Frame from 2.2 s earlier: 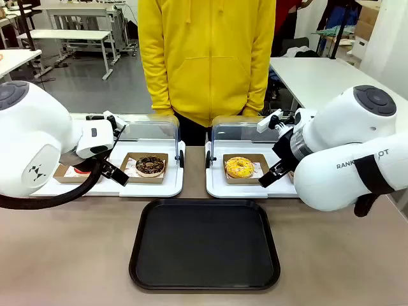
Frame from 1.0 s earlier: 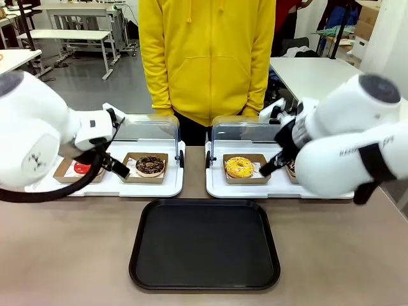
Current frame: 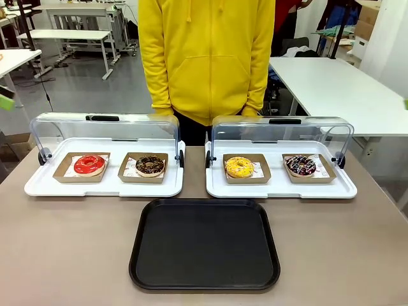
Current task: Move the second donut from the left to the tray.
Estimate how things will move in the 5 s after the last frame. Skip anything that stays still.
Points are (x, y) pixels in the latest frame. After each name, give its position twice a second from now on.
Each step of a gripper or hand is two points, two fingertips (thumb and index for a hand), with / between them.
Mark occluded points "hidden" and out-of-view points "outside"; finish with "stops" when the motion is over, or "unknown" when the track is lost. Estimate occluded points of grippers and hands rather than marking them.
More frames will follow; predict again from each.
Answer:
left gripper: (11, 108)/(15, 97) (1, 113)/(5, 105) stops

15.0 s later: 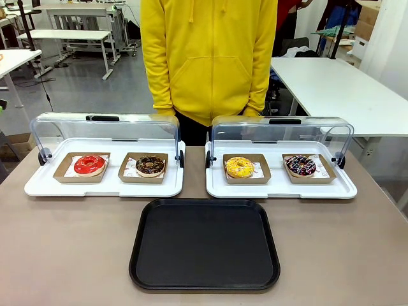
left gripper: (2, 112)/(7, 104) (2, 112)/(7, 104) (2, 112)/(7, 104) (2, 112)/(7, 104) (2, 112)/(7, 104) (3, 112)/(9, 104) (23, 115)/(29, 104) (68, 122)/(75, 106) (97, 151)/(104, 135) (115, 168)/(120, 148) (123, 179)/(129, 158)
hand on the left: (172, 134)/(168, 139) (171, 133)/(168, 138) (152, 81)/(152, 98) (153, 99)/(150, 119) (150, 100)/(150, 119) (150, 99)/(150, 119) (151, 98)/(150, 119) stops
hand on the right: (242, 135)/(245, 140) (242, 135)/(245, 140) (241, 135)/(244, 140) (239, 135)/(242, 140) (227, 133)/(230, 139) (232, 133)/(235, 139) (239, 134)/(242, 140) (250, 135)/(253, 141) (249, 135)/(252, 140) stops

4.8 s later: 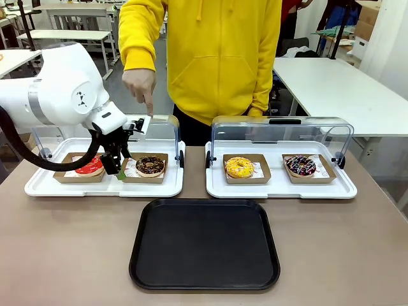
chocolate sprinkle donut in cardboard box: (144, 168) (144, 168) (144, 168) (144, 168) (144, 168) (144, 168) (145, 167) (145, 166) (143, 163) (141, 158) (154, 170)
left gripper: (122, 179)/(128, 158) (123, 179)/(129, 158) (122, 184)/(128, 163) (122, 184)/(129, 164) (122, 184)/(129, 165) (126, 186)/(132, 168) (128, 184)/(131, 175) (128, 181)/(129, 175) (127, 178)/(127, 173) (125, 173)/(125, 168) (136, 188)/(137, 182)
hand on the left: (152, 96)/(151, 119) (152, 96)/(151, 119) (151, 96)/(151, 119) (151, 96)/(151, 119) (150, 96)/(151, 119) (150, 96)/(151, 119) (150, 96)/(151, 119) (160, 98)/(161, 115) (175, 109)/(175, 117) (174, 130)/(172, 135) (175, 134)/(171, 139)

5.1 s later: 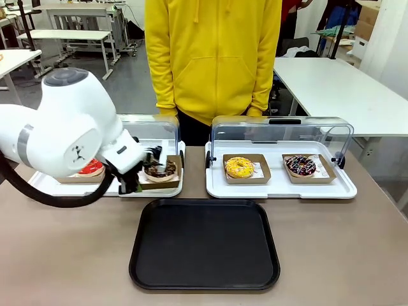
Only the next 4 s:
chocolate sprinkle donut in cardboard box: (157, 173) (180, 183) (198, 207) (206, 224) (209, 227) stops
left gripper: (139, 192)/(140, 186) (164, 205)/(164, 199) (179, 230)/(179, 224) (184, 247)/(184, 242) (187, 250)/(187, 244) (188, 250)/(188, 241) (189, 249)/(189, 239) (186, 247)/(186, 235) (184, 246)/(184, 231)

